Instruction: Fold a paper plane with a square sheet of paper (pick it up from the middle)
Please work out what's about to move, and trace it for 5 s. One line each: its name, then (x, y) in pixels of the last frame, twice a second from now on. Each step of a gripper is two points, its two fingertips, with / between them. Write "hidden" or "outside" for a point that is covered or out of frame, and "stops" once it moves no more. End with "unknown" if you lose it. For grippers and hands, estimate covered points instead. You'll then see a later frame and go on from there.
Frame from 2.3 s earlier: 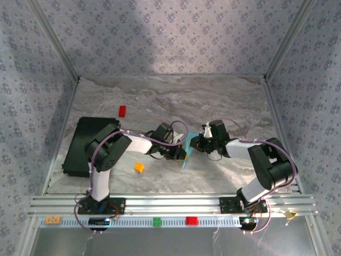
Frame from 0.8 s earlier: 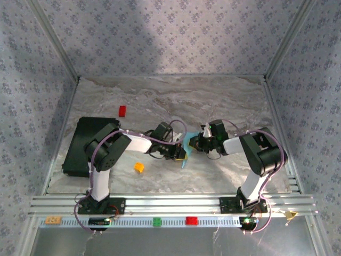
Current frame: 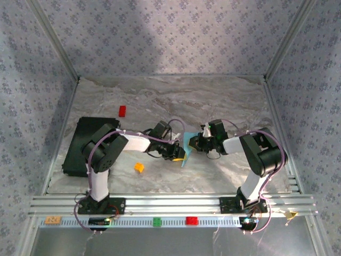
robot's left gripper: (184, 159)/(186, 159) (186, 157)/(186, 157) (185, 159)/(185, 159) (185, 160)/(185, 160) (184, 163)/(184, 163) (183, 165)/(183, 165) (179, 167)/(181, 167) (189, 154)/(190, 154) (189, 156)/(190, 156) (187, 162)/(187, 162) (181, 170)/(181, 170)

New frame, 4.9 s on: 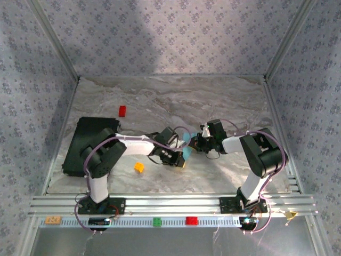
robot's left gripper: (183, 167)/(183, 167) (179, 168)/(179, 168) (188, 153)/(189, 153) (185, 158)/(185, 158) (185, 158)/(185, 158) (185, 158)/(185, 158) (185, 158)/(185, 158) (185, 158)/(185, 158) (186, 156)/(186, 156) (190, 153)/(190, 153) (183, 162)/(184, 162)
robot's right gripper: (188, 145)/(188, 145) (188, 145)/(188, 145) (188, 145)/(188, 145) (193, 142)/(194, 143) (185, 145)/(186, 145) (193, 140)/(194, 140) (200, 134)/(201, 135) (192, 142)/(192, 142) stops

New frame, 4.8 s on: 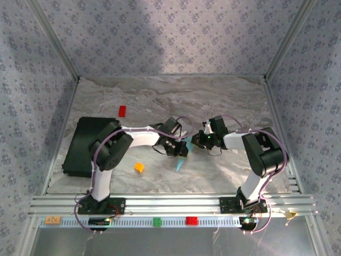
robot's left gripper: (186, 157)/(187, 157) (179, 167)/(180, 168) (182, 156)/(183, 156) (182, 160)/(182, 160) (183, 159)/(183, 159) (180, 152)/(183, 152) (178, 154)/(179, 154) (178, 156)/(181, 156) (179, 157)/(182, 156) stops
robot's right gripper: (191, 142)/(192, 142) (191, 142)/(192, 142) (192, 142)/(192, 142) (191, 140)/(192, 141) (196, 137)/(197, 137) (197, 138)/(198, 140) (192, 148)/(194, 149) (190, 151)/(192, 152) (189, 154)/(191, 155) stops

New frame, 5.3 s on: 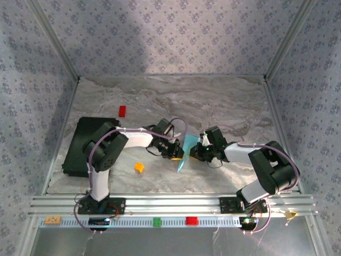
blue paper plane: (188, 148) (181, 144) (172, 139) (172, 142) (172, 143) (172, 143) (173, 143) (174, 144) (175, 143) (176, 139) (176, 138)
robot's left gripper: (182, 159)/(184, 159) (178, 151)/(178, 151) (170, 148)/(170, 148) (168, 151)/(169, 151) (168, 152)/(169, 152) (168, 153)/(170, 153) (168, 152)/(170, 153) (168, 153)/(170, 154) (167, 152)/(171, 153) (169, 149)/(173, 150) (169, 149)/(175, 149)
robot's right gripper: (189, 155)/(190, 156) (192, 151)/(193, 152) (193, 151)/(195, 152) (193, 151)/(195, 152) (193, 152)/(194, 152) (193, 152)/(195, 152) (193, 152)/(195, 152) (193, 152)/(195, 152) (193, 152)/(195, 152) (194, 149)/(196, 150) (197, 149)/(198, 150)

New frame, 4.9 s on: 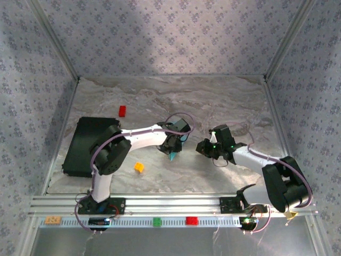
robot's left gripper: (169, 149)/(175, 149) (168, 149)/(174, 149) (168, 146)/(176, 145) (165, 140)/(173, 139) (157, 136)/(165, 134) (156, 138)/(163, 135) (154, 140)/(162, 137) (154, 140)/(162, 137) (133, 127)/(151, 124) (87, 126)/(107, 121) (90, 120)/(109, 117)
robot's right gripper: (196, 149)/(198, 150) (197, 149)/(199, 150) (197, 149)/(199, 150) (198, 150)/(200, 151) (191, 143)/(194, 145) (178, 137)/(181, 138) (180, 139)/(181, 139) (182, 139)/(183, 139) (194, 128)/(203, 131) (231, 126)/(250, 131) (228, 122)/(246, 123)

